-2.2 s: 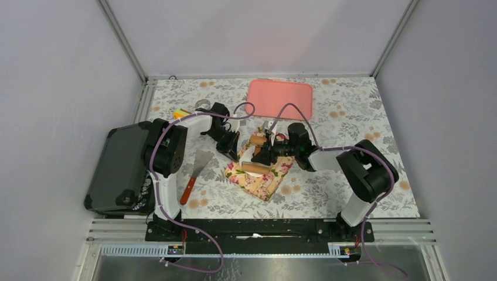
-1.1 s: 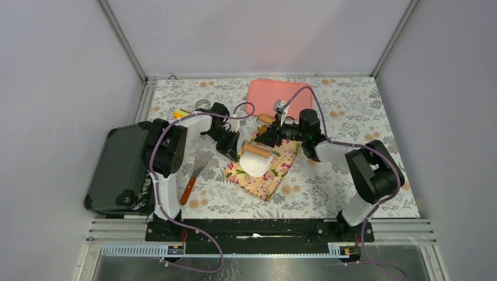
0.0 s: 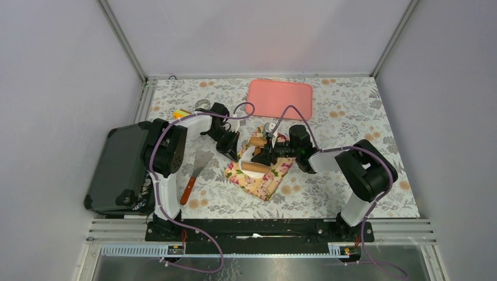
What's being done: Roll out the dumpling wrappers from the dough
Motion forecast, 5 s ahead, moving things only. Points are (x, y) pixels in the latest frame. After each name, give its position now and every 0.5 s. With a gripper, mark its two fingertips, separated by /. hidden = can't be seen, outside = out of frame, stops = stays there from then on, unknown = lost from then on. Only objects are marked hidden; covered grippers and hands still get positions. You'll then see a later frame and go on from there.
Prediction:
wooden double-ended roller: (256, 155) (255, 162) (258, 152) (258, 147) (256, 154) (257, 162) (259, 171) (260, 159) (257, 153) (257, 161) (259, 168)
robot's right gripper: (252, 161)/(253, 156) (250, 168)/(250, 163) (251, 173)/(252, 168) (254, 149)/(256, 145) (251, 160)/(252, 155) (252, 169)/(252, 163) (255, 179)/(254, 174) (257, 162)/(257, 157) (252, 154)/(253, 149) (251, 166)/(251, 161) (253, 174)/(252, 169)

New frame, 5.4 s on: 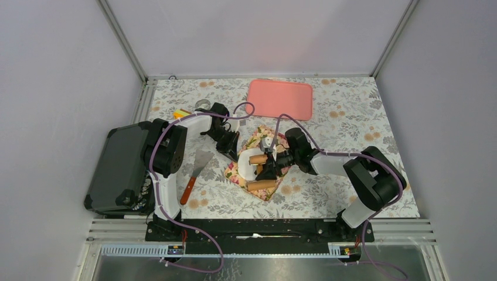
wooden double-ended roller: (260, 173) (260, 147) (256, 160) (257, 165) (261, 170) (256, 156) (253, 154) (254, 164) (260, 170) (260, 160) (260, 154)
robot's right gripper: (255, 178)/(255, 173) (254, 150)/(255, 146) (252, 165)/(252, 160) (254, 172)/(252, 167) (258, 181)/(256, 176) (251, 150)/(251, 146) (247, 159)/(247, 155) (252, 171)/(250, 167) (257, 181)/(255, 176) (253, 152)/(253, 147) (256, 163)/(255, 158)

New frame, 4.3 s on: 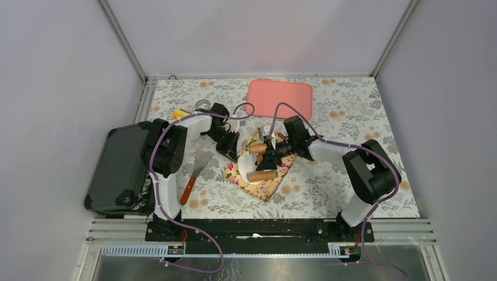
wooden double-ended roller: (260, 163) (260, 156) (260, 153) (261, 152) (262, 150) (262, 146) (262, 148) (262, 150) (262, 148) (260, 146) (261, 155)
robot's left gripper: (236, 161)/(236, 161) (237, 162)/(237, 162) (236, 162)/(237, 162) (236, 162)/(237, 162) (238, 155)/(239, 155) (240, 144)/(240, 145) (241, 146)/(241, 146) stops
robot's right gripper: (256, 169)/(255, 164) (254, 158)/(254, 153) (258, 169)/(256, 164) (261, 182)/(258, 178) (258, 163)/(257, 158) (254, 147)/(254, 142) (255, 149)/(254, 144) (260, 156)/(258, 151) (266, 169)/(263, 164) (257, 151)/(254, 146) (255, 163)/(252, 159)

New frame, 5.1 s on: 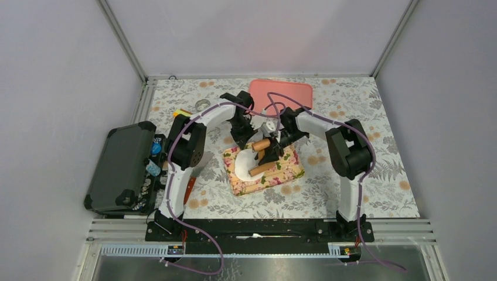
wooden double-ended roller: (262, 157) (270, 145) (274, 134) (275, 129) (274, 128) (274, 127) (272, 133) (270, 140) (267, 144) (265, 146) (263, 150)
white dough: (250, 165) (250, 163) (250, 163) (253, 161) (257, 158) (261, 154) (260, 156) stops
floral tray: (263, 165) (263, 165) (263, 165) (266, 163) (271, 159) stops
robot's left gripper: (242, 147)/(242, 148) (214, 121)/(229, 130) (207, 147)/(225, 150) (219, 150)/(229, 150) (234, 147)/(234, 147) (239, 141)/(240, 141) stops
robot's right gripper: (258, 164)/(255, 159) (266, 153)/(263, 148) (269, 138)/(271, 134) (268, 129)/(271, 126) (268, 127)/(271, 124) (268, 127)/(271, 125) (265, 139)/(268, 137) (264, 145)/(266, 142) (261, 147)/(263, 144) (259, 151)/(261, 147) (258, 155)/(259, 151)

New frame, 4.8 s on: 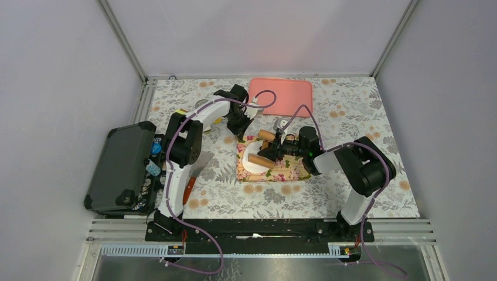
wooden double-ended roller: (263, 149) (262, 153) (261, 156) (268, 150) (276, 146) (281, 147) (282, 148) (281, 149) (279, 150) (273, 150) (266, 151)
floral tray: (273, 158) (273, 158) (273, 158) (273, 158) (273, 160) (272, 162) (271, 163) (270, 163) (270, 163) (270, 166) (271, 168)
robot's left gripper: (241, 139)/(241, 140) (241, 139)/(241, 140) (241, 139)/(241, 140) (241, 140)/(241, 140) (241, 139)/(241, 140) (243, 140)/(243, 141) (229, 120)/(243, 132) (225, 153)/(238, 158) (239, 150)/(240, 151) (249, 144)/(249, 144) (250, 144)/(250, 145)
robot's right gripper: (258, 154)/(260, 150) (257, 158)/(258, 154) (256, 162)/(256, 157) (261, 153)/(264, 150) (276, 141)/(281, 139) (279, 145)/(283, 142) (281, 147)/(284, 143) (279, 142)/(282, 137) (272, 153)/(273, 148) (258, 140)/(259, 135) (256, 152)/(256, 147)

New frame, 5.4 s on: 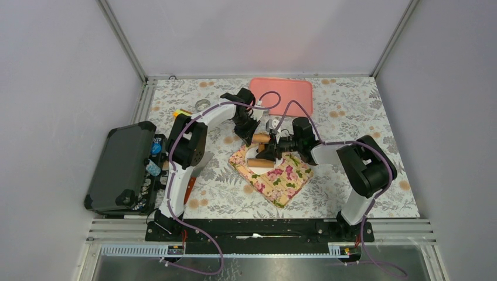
wooden double-ended roller: (261, 151) (260, 156) (260, 157) (261, 151) (262, 151) (263, 151) (263, 154) (263, 159) (263, 162) (264, 167) (265, 168)
robot's right gripper: (256, 156)/(256, 152) (256, 161)/(256, 156) (255, 167)/(255, 162) (256, 162)/(256, 158) (256, 148)/(258, 144) (258, 153)/(260, 149) (258, 160)/(259, 155) (259, 165)/(259, 160) (258, 168)/(259, 163) (258, 173)/(259, 168) (259, 173)/(260, 169)

